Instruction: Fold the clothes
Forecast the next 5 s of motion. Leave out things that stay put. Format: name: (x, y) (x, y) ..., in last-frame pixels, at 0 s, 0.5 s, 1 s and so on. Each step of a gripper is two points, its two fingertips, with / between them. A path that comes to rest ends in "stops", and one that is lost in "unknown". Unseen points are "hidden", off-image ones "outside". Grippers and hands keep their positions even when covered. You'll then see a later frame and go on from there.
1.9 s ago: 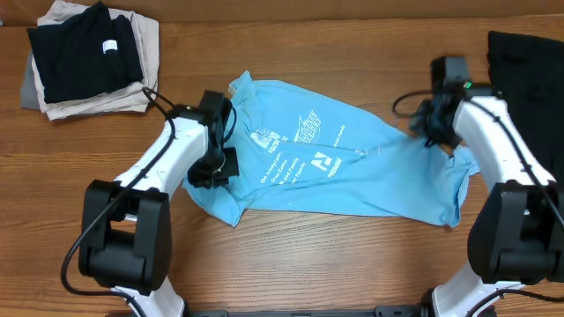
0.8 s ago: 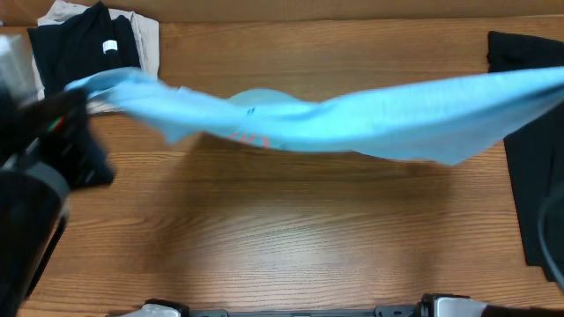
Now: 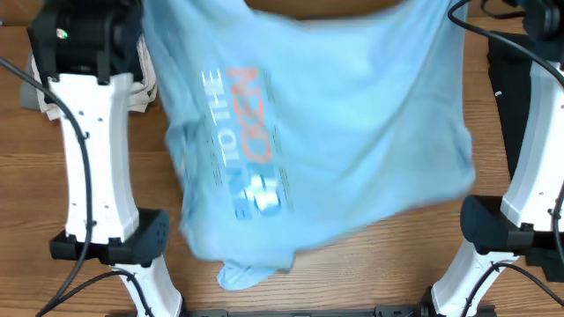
light blue T-shirt: (308, 128) (308, 9) (306, 58) (304, 95) (314, 118) (318, 137) (319, 141) (319, 138) stops
robot's left gripper: outside outside (151, 79)/(152, 79) (148, 77)/(149, 77) (167, 162)/(167, 162) (176, 221)/(176, 221) (173, 232)/(174, 232) (169, 200)/(169, 200) (174, 177)/(175, 177) (176, 150)/(176, 150) (178, 143)/(179, 142)
robot's right gripper: outside outside (471, 69)/(471, 69) (486, 106)/(486, 106) (499, 152)/(500, 152) (508, 184)/(508, 184) (501, 207)/(501, 207) (501, 192)/(501, 192) (488, 188)/(488, 189) (483, 159)/(483, 159) (476, 160)/(476, 161)

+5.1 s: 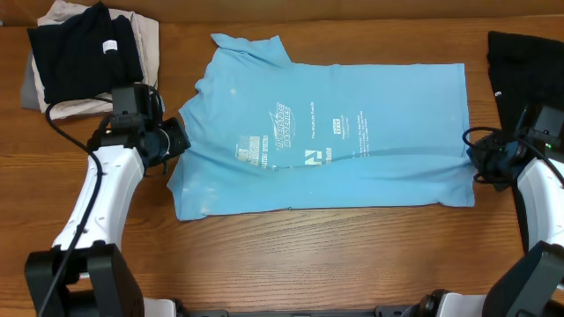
robot's left gripper: (178, 142)/(180, 141) (174, 141)/(187, 135) (145, 44)/(187, 32) (186, 26)/(221, 21) (200, 39)/(227, 35) (204, 45)/(228, 41) (221, 42)/(242, 41) (225, 41)/(225, 41) (229, 42)/(229, 42) (233, 51)/(233, 51) (233, 51)/(233, 51)
robot's right gripper: (477, 160)/(477, 160) (459, 129)/(485, 161) (488, 47)/(523, 76) (416, 71)/(452, 85) (417, 75)/(453, 88) (417, 77)/(454, 90) (417, 78)/(454, 91) (419, 69)/(456, 82) (433, 17)/(474, 28) (424, 56)/(460, 66) (431, 63)/(465, 75)

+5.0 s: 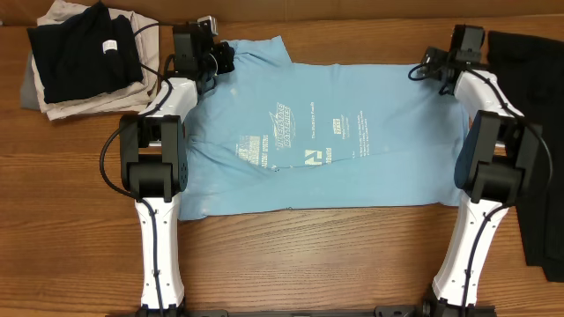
light blue T-shirt: (319, 136) (319, 136) (319, 136) (319, 136) (319, 137) (321, 143) (320, 154) (319, 159) (317, 164) stops
robot's left gripper: (233, 51)/(233, 51) (233, 51)/(233, 51) (233, 51)/(233, 51) (237, 55)/(237, 55) (233, 45)/(233, 45) (223, 72)/(223, 72) (212, 110)/(212, 110) (202, 129)/(202, 129) (196, 142)/(196, 142) (198, 162)/(198, 162) (187, 174)/(196, 171)
robot's right gripper: (431, 63)/(465, 75) (437, 63)/(466, 74) (448, 68)/(462, 73) (457, 74)/(457, 74) (460, 76)/(460, 76) (476, 79)/(476, 79) (481, 100)/(481, 100) (479, 125)/(480, 125) (479, 137)/(479, 137) (481, 149)/(482, 149) (479, 161)/(489, 166)

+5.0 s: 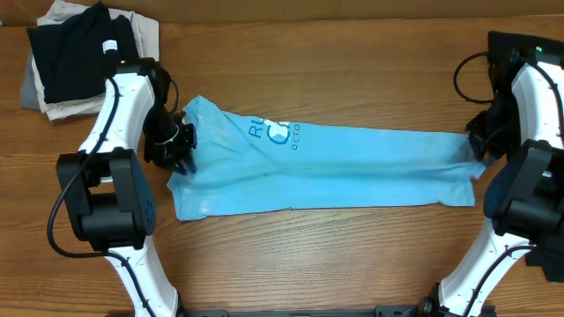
light blue T-shirt: (317, 165) (317, 165) (316, 165) (315, 165) (315, 165) (322, 164) (316, 164) (302, 164) (288, 165) stops
robot's left gripper: (187, 174)/(196, 171) (181, 174)/(206, 165) (175, 171)/(213, 158) stops
robot's right gripper: (479, 161)/(489, 166) (469, 143)/(508, 166) (481, 140)/(512, 166) (447, 154)/(474, 179) (439, 170)/(441, 171) (457, 153)/(457, 153) (406, 147)/(407, 147) (367, 153)/(368, 153) (339, 160)/(341, 160) (318, 161)/(356, 166) (339, 153)/(358, 156)

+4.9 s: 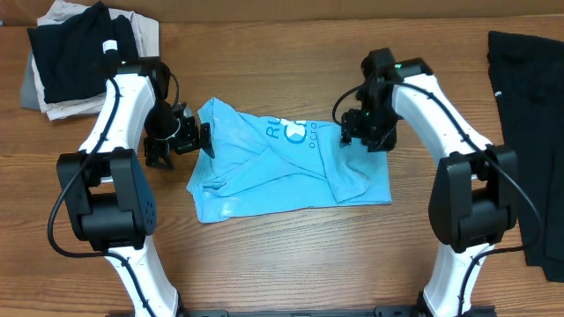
robot's right gripper: (342, 147)/(367, 151) (330, 161)/(330, 161) (299, 156)/(313, 158) (308, 139)/(344, 143) (339, 151)/(366, 156) (330, 162)/(346, 167) (320, 174)/(320, 174) (291, 173)/(318, 178) (316, 159)/(340, 162) (297, 194)/(303, 195) (301, 168)/(326, 171)

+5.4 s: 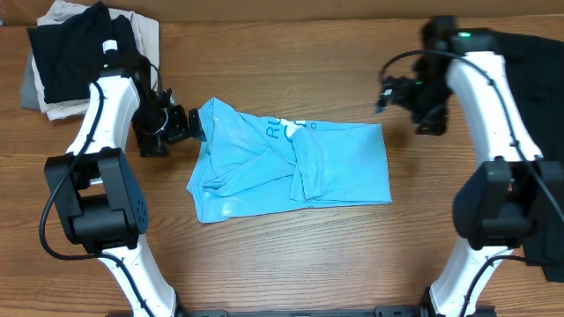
light blue T-shirt: (288, 165) (288, 165) (288, 165) (267, 163) (252, 161) (266, 161) (284, 163) (286, 162) stops
robot's left gripper: (171, 155)/(206, 140) (183, 165)/(216, 150) (211, 162)/(236, 153) (217, 166)/(218, 166) (179, 144)/(179, 143) (252, 139)/(253, 139) (295, 137)/(296, 137) (308, 137)/(310, 137) (326, 166)/(335, 168) (308, 143)/(332, 148) (244, 127)/(276, 123)
robot's right gripper: (381, 113)/(419, 131) (423, 110)/(458, 135) stops

